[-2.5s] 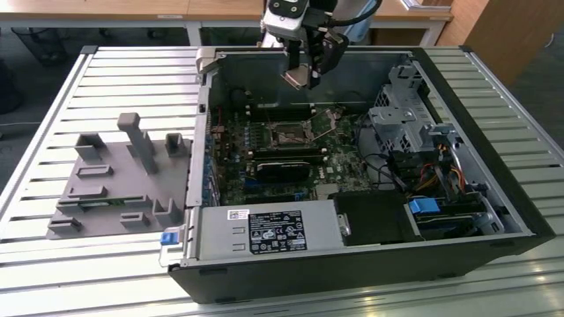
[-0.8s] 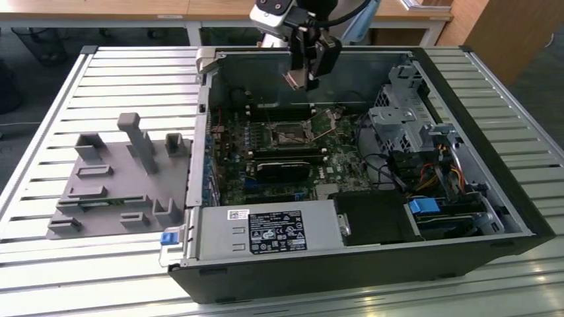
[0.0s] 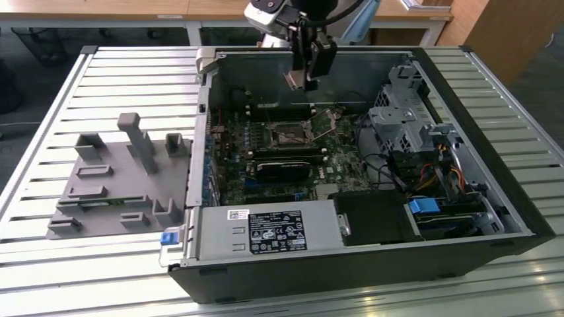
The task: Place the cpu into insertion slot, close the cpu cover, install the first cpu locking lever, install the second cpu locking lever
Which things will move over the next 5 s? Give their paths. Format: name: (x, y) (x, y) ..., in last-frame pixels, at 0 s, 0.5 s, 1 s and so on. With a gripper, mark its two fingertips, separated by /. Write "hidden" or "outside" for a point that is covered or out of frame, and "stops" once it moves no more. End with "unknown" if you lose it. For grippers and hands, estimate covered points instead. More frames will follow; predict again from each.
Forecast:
square silver CPU: (298, 79) (298, 80) (297, 81) (297, 82) (297, 83) (297, 84) (297, 85) (297, 87) (296, 89) stops
gripper: (307, 98)/(298, 81) (307, 99)/(299, 82) (306, 100)/(299, 83) (306, 101)/(299, 84) (305, 102)/(299, 85) (304, 103)/(299, 86) (304, 104)/(299, 87) (303, 105)/(298, 89) (303, 108)/(298, 91) stops

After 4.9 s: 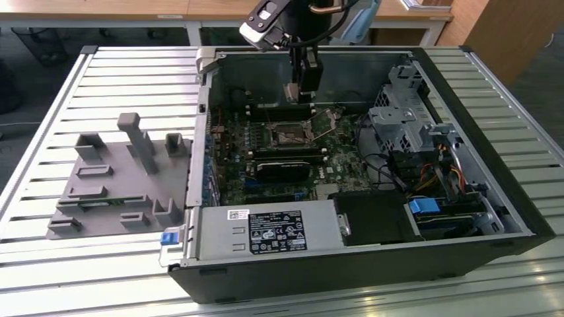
square silver CPU: (296, 92) (296, 93) (295, 95) (295, 96) (295, 97) (295, 100) (294, 102) (294, 104) stops
gripper: (302, 110)/(297, 94) (302, 112)/(297, 95) (302, 113)/(297, 96) (301, 114)/(296, 97) (301, 115)/(296, 98) (300, 117)/(295, 101) (300, 119)/(295, 103) (299, 121)/(295, 105) stops

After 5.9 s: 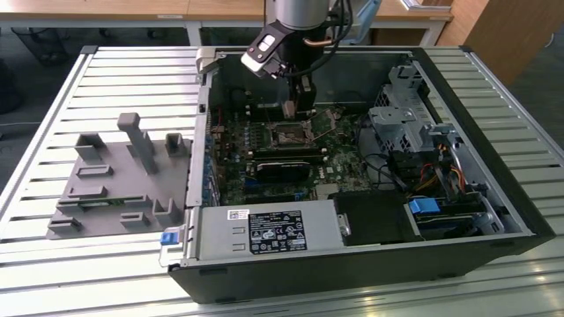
square silver CPU: (293, 109) (293, 111) (293, 112) (293, 114) (293, 116) (293, 117) (293, 118) (292, 120) stops
gripper: (298, 126)/(294, 110) (298, 128)/(294, 112) (298, 129)/(294, 113) (298, 131)/(293, 115) (297, 132)/(293, 116) (297, 133)/(293, 117) (297, 134)/(293, 118) (296, 136)/(292, 120) stops

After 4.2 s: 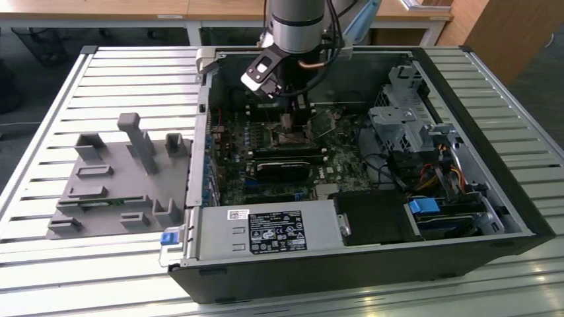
square silver CPU: (292, 122) (292, 123) (291, 124) (291, 125) (291, 127) (291, 128) (290, 129) stops
gripper: (295, 138)/(292, 122) (294, 139)/(291, 123) (294, 140)/(291, 125) (293, 142)/(290, 126) (293, 143)/(290, 128) (293, 144)/(290, 129) stops

